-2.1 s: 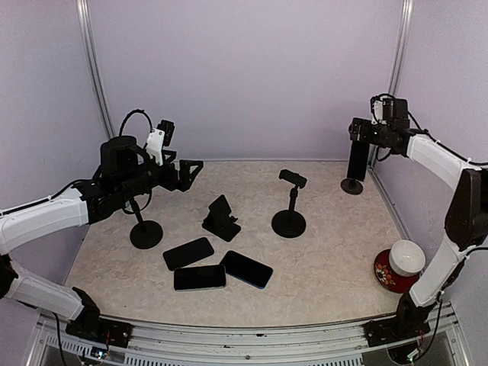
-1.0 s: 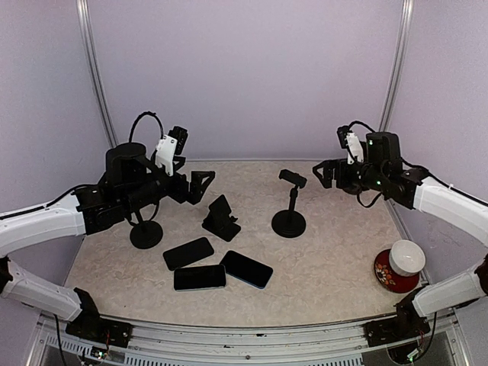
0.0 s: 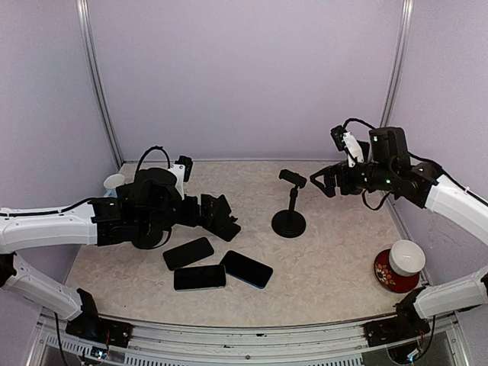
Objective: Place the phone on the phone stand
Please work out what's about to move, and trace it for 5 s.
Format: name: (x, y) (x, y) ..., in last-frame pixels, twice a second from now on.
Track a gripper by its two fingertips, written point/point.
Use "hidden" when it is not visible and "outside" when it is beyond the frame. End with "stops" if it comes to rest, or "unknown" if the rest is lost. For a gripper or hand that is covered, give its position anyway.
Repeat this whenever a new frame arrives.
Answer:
black round-base clamp phone stand: (291, 207) (291, 207) (293, 208) (301, 209) stops
left gripper: (221, 201)/(197, 198) (217, 216)/(197, 213) (210, 228)/(191, 227) (216, 227)/(196, 226) (214, 225)/(195, 224) (200, 221)/(178, 222) (191, 219)/(168, 222) (188, 221)/(163, 224) (186, 221)/(161, 224) stops
right gripper: (310, 178)/(329, 168) (298, 190)/(308, 179) (298, 184)/(304, 176) (311, 180)/(313, 173) (303, 181)/(300, 172) (253, 239)/(269, 220) (230, 277)/(244, 254) (221, 290)/(227, 265) (218, 292)/(223, 264) (213, 290)/(219, 264) (211, 289)/(215, 264)

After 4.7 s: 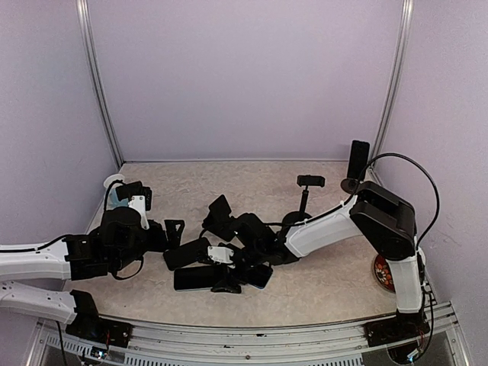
black phone with silver edge: (200, 278) (201, 277) (207, 267) (217, 266) (226, 265) (228, 261) (230, 256) (229, 252) (227, 249) (216, 236) (207, 229)
left gripper: (184, 221)/(160, 224) (184, 220)/(160, 223) (185, 221)/(159, 223) (200, 238)/(184, 232) (215, 254)/(206, 240) (218, 256)/(212, 246) (221, 258)/(218, 252) (220, 255)/(218, 251) (218, 251)/(216, 247) (206, 243)/(204, 238) (198, 238)/(195, 233)
right gripper: (210, 290)/(216, 264) (212, 288)/(215, 265) (220, 279)/(222, 254) (230, 280)/(230, 251) (239, 281)/(238, 247) (242, 279)/(242, 243) (245, 277)/(245, 239) (244, 273)/(247, 233) (242, 269)/(248, 225) (237, 249)/(252, 210) (240, 229)/(254, 194)

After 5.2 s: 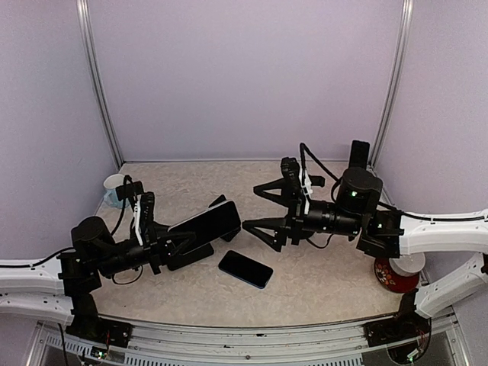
black phone with silver edge: (206, 227) (209, 200) (219, 204) (230, 213) (234, 214) (238, 214) (240, 215) (247, 211) (274, 192) (296, 212) (302, 226)
left gripper: (196, 237)/(193, 233) (200, 211)/(196, 207) (210, 215)/(206, 212) (219, 225)/(215, 220) (225, 227)/(221, 222) (230, 227)/(225, 223) (232, 228)/(225, 219) (227, 227)/(222, 202) (238, 222)/(225, 196) (261, 197)/(245, 177) (275, 217)/(271, 196)
right gripper: (242, 224)/(254, 189) (251, 224)/(258, 192) (260, 217)/(259, 187) (262, 211)/(253, 184) (259, 207)/(250, 185) (257, 203)/(250, 187) (254, 196)/(252, 187) (257, 190)/(256, 183) (274, 175)/(275, 168) (290, 195)/(293, 189) (296, 209)/(300, 203)

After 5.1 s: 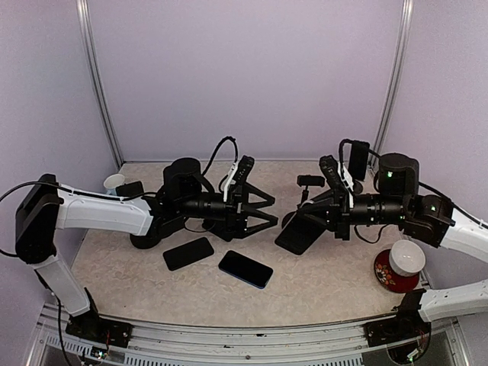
black phone with silver edge: (303, 228) (294, 235) (291, 236) (287, 243) (284, 240) (282, 236) (280, 233) (279, 232) (280, 231) (285, 229) (296, 227)
left gripper: (278, 221)/(275, 200) (279, 243)/(282, 224) (280, 244)/(278, 237) (276, 249)/(274, 244) (273, 247)/(271, 242) (271, 245)/(269, 239) (269, 244)/(268, 238) (269, 244)/(268, 238) (270, 243)/(268, 236) (269, 243)/(267, 227) (268, 240)/(267, 211)
right gripper: (297, 211)/(301, 205) (288, 218)/(292, 211) (284, 217)/(288, 210) (282, 214)/(283, 197) (281, 215)/(282, 197) (280, 216)/(281, 197) (280, 217)/(279, 197) (277, 215)/(276, 200) (274, 209)/(275, 202) (279, 208)/(281, 201) (290, 206)/(292, 199)

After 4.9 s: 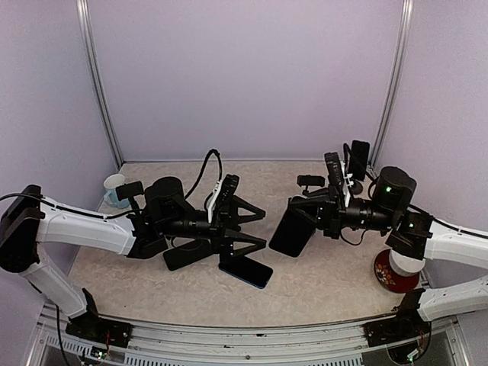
black phone with silver edge: (294, 226) (309, 229) (323, 230) (327, 232) (327, 236) stops
left gripper: (266, 243)/(265, 213) (287, 209)/(278, 186) (299, 193)/(287, 178) (300, 186)/(291, 179) (303, 182)/(297, 178) (306, 181)/(302, 176) (306, 185)/(302, 181) (304, 187)/(301, 182) stops
right gripper: (288, 206)/(291, 199) (303, 208)/(306, 202) (318, 207)/(322, 201) (324, 209)/(328, 202) (324, 213)/(329, 206) (325, 214)/(330, 208) stops

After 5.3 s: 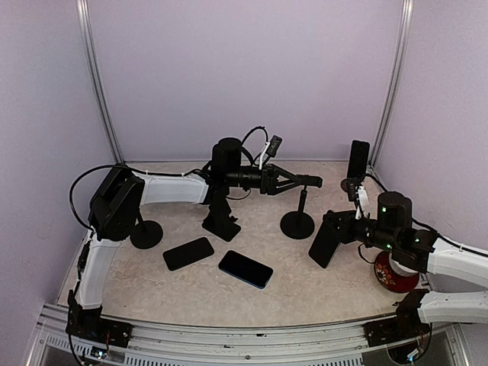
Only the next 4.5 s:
black phone with silver edge: (326, 240) (326, 240) (326, 240) (327, 240) (325, 237) (318, 229) (311, 228) (308, 233) (307, 240) (307, 241)
black round-base clamp phone stand: (300, 210) (300, 210) (300, 210) (300, 210) (299, 212) (299, 228) (304, 254) (304, 266) stops
left gripper: (302, 183)/(300, 178) (302, 182)/(300, 178) (302, 181)/(300, 178) (302, 181)/(300, 178) (300, 184)/(298, 180) (300, 197)/(298, 193) (303, 222)/(303, 217) (301, 233)/(301, 226) stops
right gripper: (323, 217)/(329, 211) (323, 217)/(329, 211) (323, 217)/(329, 211) (323, 217)/(329, 211) (319, 214)/(325, 208) (310, 208)/(315, 201) (304, 207)/(309, 200) (301, 213)/(306, 206) (300, 220)/(304, 213) (301, 222)/(306, 214)

